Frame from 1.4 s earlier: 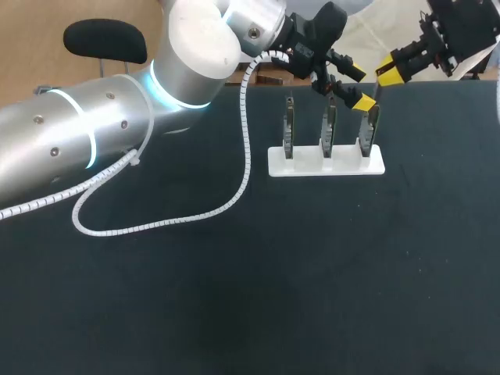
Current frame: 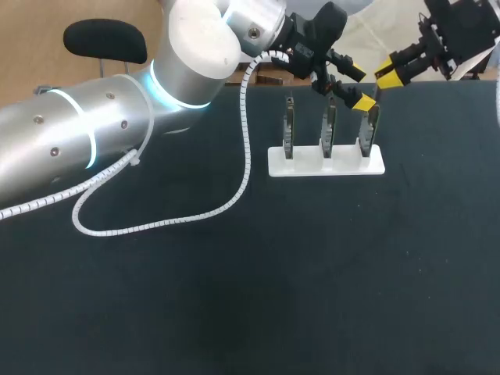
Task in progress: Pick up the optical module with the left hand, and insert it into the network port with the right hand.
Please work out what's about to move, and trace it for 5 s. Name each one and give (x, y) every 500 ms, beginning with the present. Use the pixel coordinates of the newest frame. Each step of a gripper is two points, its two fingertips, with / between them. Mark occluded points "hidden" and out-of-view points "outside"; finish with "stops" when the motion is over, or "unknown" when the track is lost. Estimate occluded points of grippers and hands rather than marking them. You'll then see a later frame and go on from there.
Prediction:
robot's right gripper: (378, 82)/(376, 77) (378, 85)/(376, 80) (377, 88)/(375, 83) (379, 93)/(374, 77) (386, 98)/(376, 67) (392, 94)/(384, 66) (388, 79)/(386, 72) (378, 74)/(378, 74) (376, 78)/(376, 78) (375, 84)/(375, 84) (373, 91)/(373, 90)

